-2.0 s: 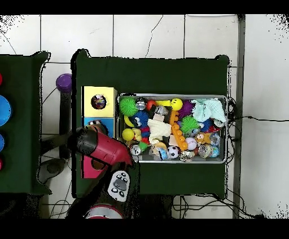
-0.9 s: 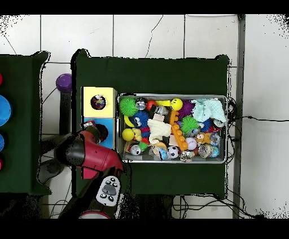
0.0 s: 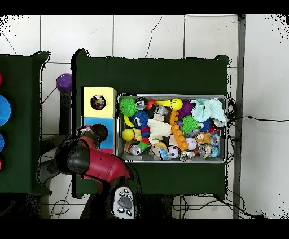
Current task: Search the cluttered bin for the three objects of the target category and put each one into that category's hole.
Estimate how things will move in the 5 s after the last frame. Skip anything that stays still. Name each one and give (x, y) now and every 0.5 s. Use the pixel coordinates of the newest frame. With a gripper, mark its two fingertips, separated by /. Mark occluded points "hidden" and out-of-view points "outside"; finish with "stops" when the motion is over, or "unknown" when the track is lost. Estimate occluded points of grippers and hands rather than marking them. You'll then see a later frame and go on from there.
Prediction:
large blue plastic bowl: (4, 110) (4, 110) (4, 110) (4, 110) (4, 110) (4, 110) (4, 113) (5, 121) (5, 119) (3, 115) hidden
gripper: (95, 130)/(95, 130) (75, 143)/(75, 143) (67, 148)/(67, 148) (91, 155)/(91, 155) (120, 152)/(120, 152) (118, 146)/(118, 146) (115, 138)/(115, 138) (137, 128)/(137, 128) (149, 123)/(149, 123) (121, 125)/(121, 125) (113, 125)/(113, 125)

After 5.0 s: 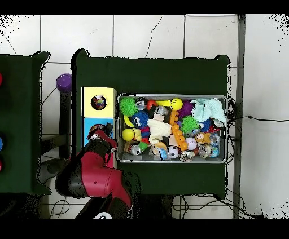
gripper: (113, 125)/(113, 125) (110, 125)/(110, 125) (106, 126)/(106, 126) (105, 126)/(105, 126) (102, 126)/(108, 131) (102, 125)/(109, 131) (105, 123)/(110, 131) (103, 124)/(105, 132) (100, 124)/(102, 132) (98, 124)/(99, 132) (91, 125)/(91, 125)

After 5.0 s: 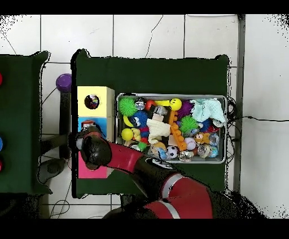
gripper: (95, 126)/(95, 126) (86, 125)/(86, 125) (85, 125)/(85, 125) (84, 125)/(84, 125) (75, 137)/(75, 137) (63, 153)/(63, 153) (69, 155)/(69, 155) (95, 149)/(95, 149) (113, 144)/(113, 144) (122, 147)/(122, 147) (133, 144)/(133, 144)

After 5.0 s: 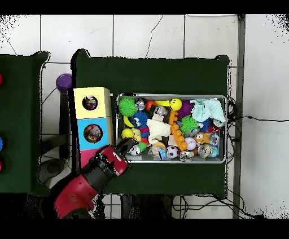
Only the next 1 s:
gripper: (134, 140)/(134, 140) (138, 112)/(138, 112) (155, 119)/(155, 119)

